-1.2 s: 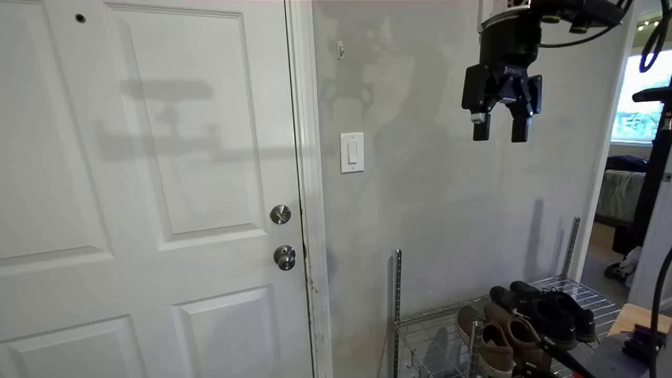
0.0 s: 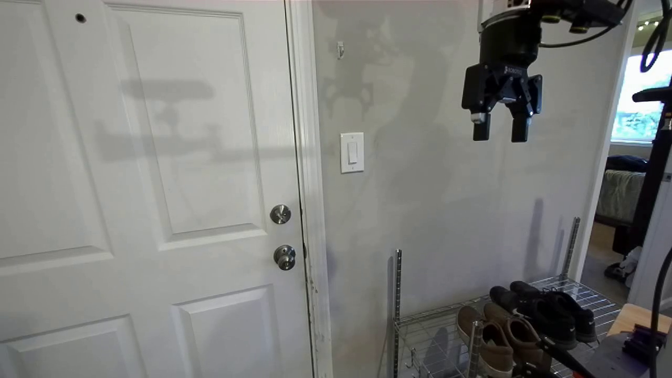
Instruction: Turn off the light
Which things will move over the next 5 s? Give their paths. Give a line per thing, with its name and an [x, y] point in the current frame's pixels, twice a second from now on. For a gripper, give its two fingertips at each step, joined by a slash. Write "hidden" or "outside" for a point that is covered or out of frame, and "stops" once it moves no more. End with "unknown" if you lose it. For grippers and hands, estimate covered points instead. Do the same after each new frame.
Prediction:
gripper: [518, 142]/[482, 141] [518, 142]/[482, 141] [505, 139]/[468, 138] [467, 155]/[433, 154] [431, 156]/[401, 154] [429, 156]/[399, 154] [417, 147]/[389, 144] [412, 154]/[386, 152] [408, 153]/[383, 154] [398, 161]/[372, 162] [389, 162]/[362, 161]

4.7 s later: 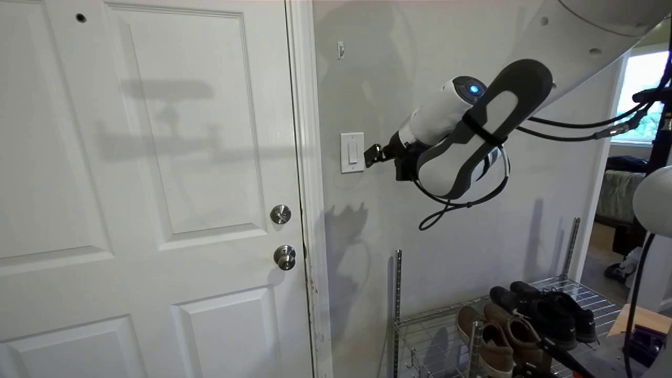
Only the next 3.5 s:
gripper: [394, 164]/[368, 164] [387, 159]/[360, 158] [386, 154]/[360, 154] [384, 158]/[358, 159] [382, 160]/[356, 162] [385, 161]/[359, 163] [417, 176]/[388, 176] [417, 177]/[388, 177]

